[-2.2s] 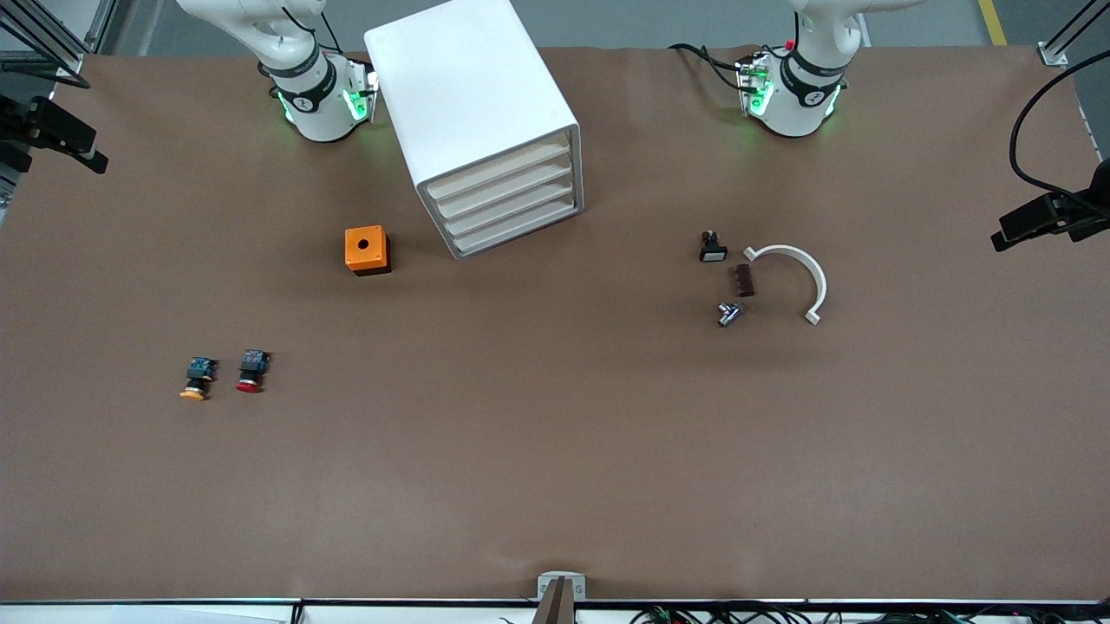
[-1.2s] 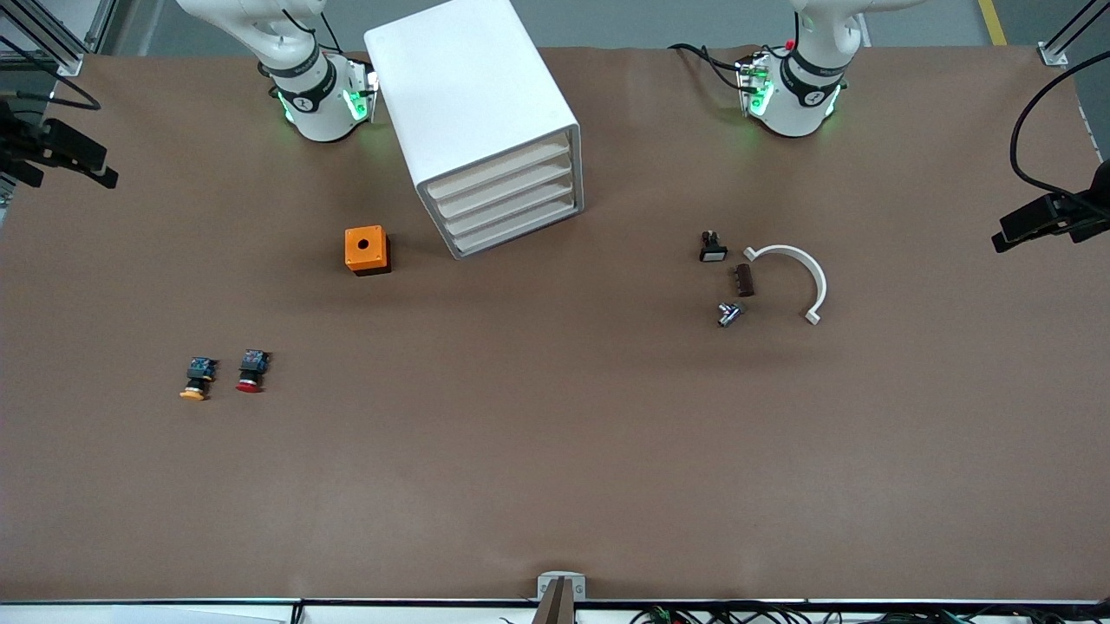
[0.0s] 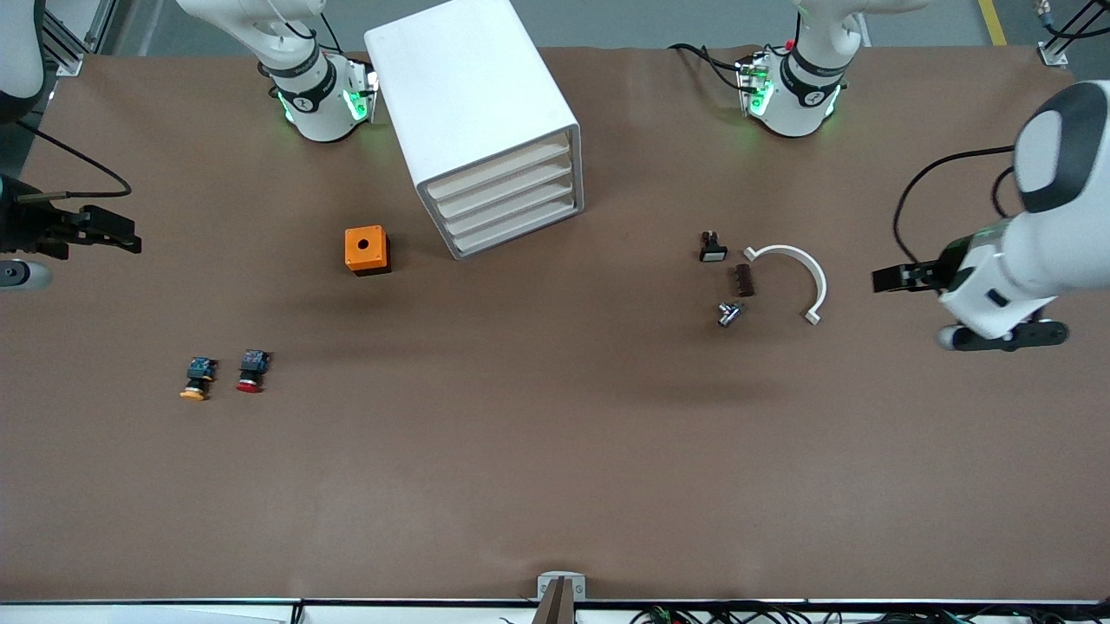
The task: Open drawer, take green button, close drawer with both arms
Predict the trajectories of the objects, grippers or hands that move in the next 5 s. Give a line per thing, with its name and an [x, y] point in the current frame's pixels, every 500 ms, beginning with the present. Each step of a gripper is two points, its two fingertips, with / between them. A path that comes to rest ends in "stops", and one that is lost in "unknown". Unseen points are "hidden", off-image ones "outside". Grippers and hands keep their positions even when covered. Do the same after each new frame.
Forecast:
robot's left gripper: [877, 286]/[939, 281] [752, 277]/[811, 263] [658, 273]/[702, 240] [603, 288]/[625, 242] [583, 287]/[589, 241] [573, 278]/[571, 239] [563, 248]/[562, 215] [554, 226]/[555, 204] [553, 213]/[553, 197] [547, 195]/[548, 179] [546, 189]/[547, 176]
robot's right gripper: [70, 252]/[137, 246] [64, 257]/[130, 254] [66, 258]/[131, 258] [100, 250]/[162, 259] [90, 249]/[151, 259] [106, 247]/[165, 263] [183, 238]/[238, 264] [276, 228]/[327, 259] [318, 230]/[365, 264] [354, 241]/[399, 276] [379, 253]/[421, 288]

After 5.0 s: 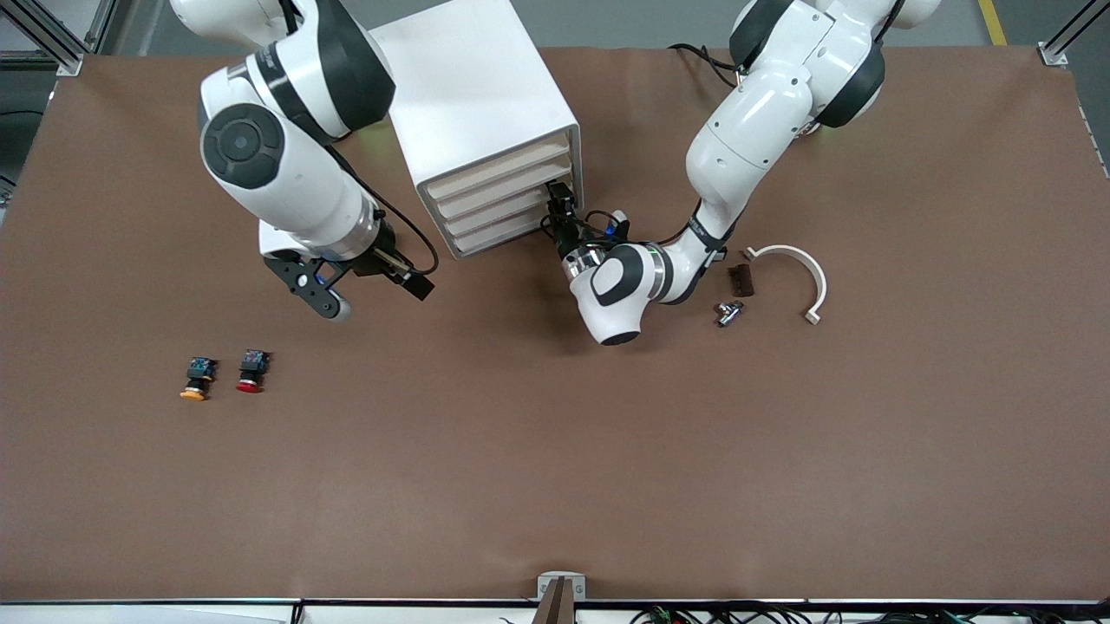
white drawer: [493, 184] [493, 184] [493, 184] [495, 189] [502, 201] [510, 216] [515, 227] stops
robot's left gripper: [546, 188]/[547, 176] [545, 184]/[546, 177] [545, 185]/[546, 181] [549, 194]/[549, 189] [563, 221]/[563, 217] [574, 237]/[574, 233] [581, 248]/[581, 242] [583, 270]/[590, 246] [589, 292]/[614, 255] [601, 310]/[637, 281] [602, 337]/[642, 312]
robot's right gripper: [381, 253]/[423, 288] [413, 265]/[451, 302] [426, 267]/[463, 305] [446, 268]/[482, 305] [461, 262]/[495, 299] [492, 240]/[527, 275] [507, 230]/[540, 264] [518, 221]/[551, 254] stops

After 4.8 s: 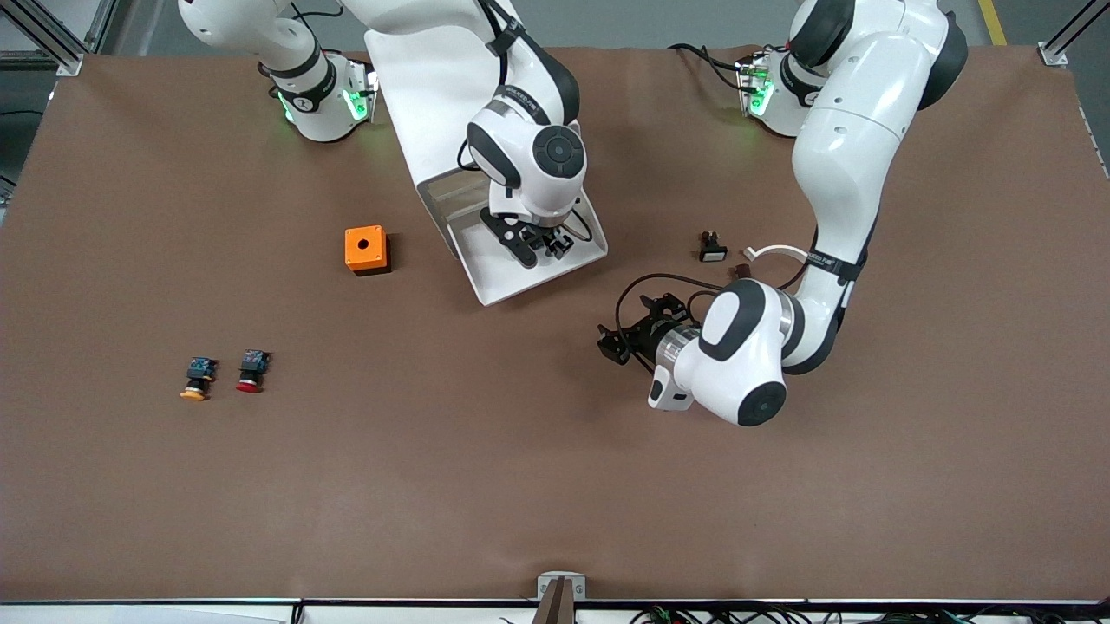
white drawer: [515, 229] [515, 229] [515, 229] [515, 229] [515, 229] [515, 229] [515, 229] [514, 227] [508, 213] [497, 191] [493, 184]
green push button: hidden hidden hidden hidden hidden [335, 380] [316, 387] [298, 387] [295, 381] stops
robot's left gripper: [602, 328]/[640, 301] [607, 340]/[649, 316] [595, 343]/[641, 321] [588, 365]/[633, 341] [585, 358]/[628, 333] [581, 351]/[624, 327] [558, 327]/[600, 307] [538, 301]/[580, 283] [524, 275]/[565, 257] [510, 252]/[550, 235] [501, 231]/[540, 213]
robot's right gripper: [522, 222]/[548, 250] [528, 229]/[544, 246] [532, 232]/[547, 247] [510, 243]/[526, 259] [419, 298]/[440, 310] [351, 348]/[373, 354] [309, 371]/[331, 374] [291, 373]/[312, 374] [287, 367]/[308, 368] stops

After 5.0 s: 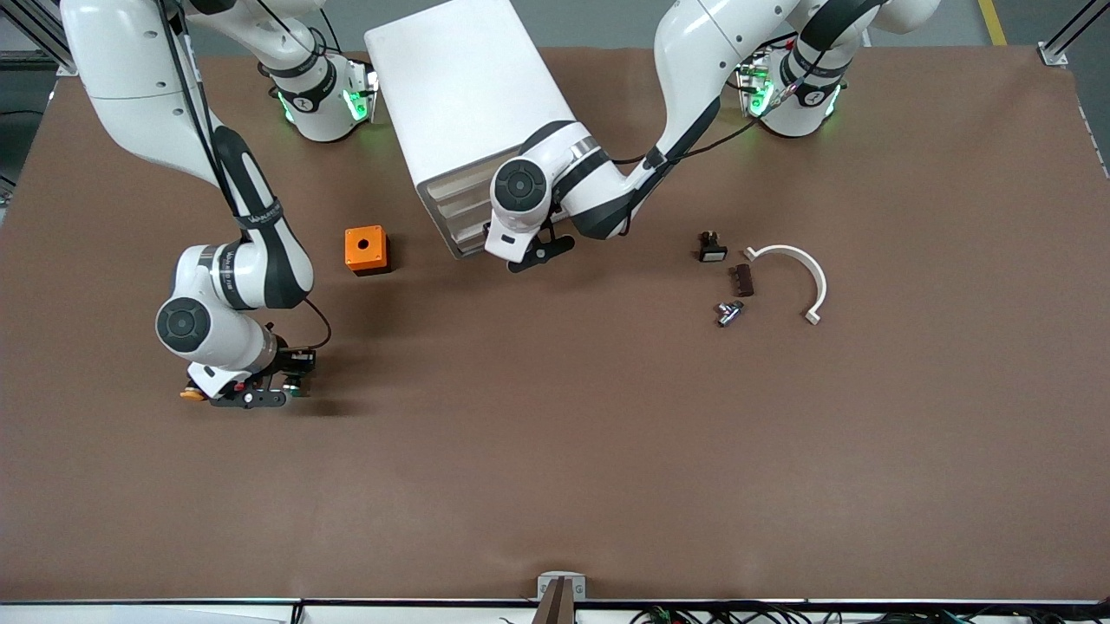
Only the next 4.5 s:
robot's left gripper: [501, 232]/[541, 214] [497, 226]/[537, 208] [498, 255]/[540, 234] [590, 247]/[647, 233] [745, 231]/[808, 224] [849, 219]/[913, 215] [895, 228]/[957, 224] [975, 246]/[1043, 237] [997, 271]/[1066, 260] [990, 274]/[1060, 264]
robot's right gripper: [285, 366]/[306, 366] [278, 366]/[310, 366] [254, 368]/[301, 368] [200, 331]/[255, 334] [111, 286]/[171, 287] [53, 280]/[119, 279] [3, 242]/[75, 243] [1, 221]/[73, 222] [9, 199]/[80, 198] [29, 171]/[97, 172]

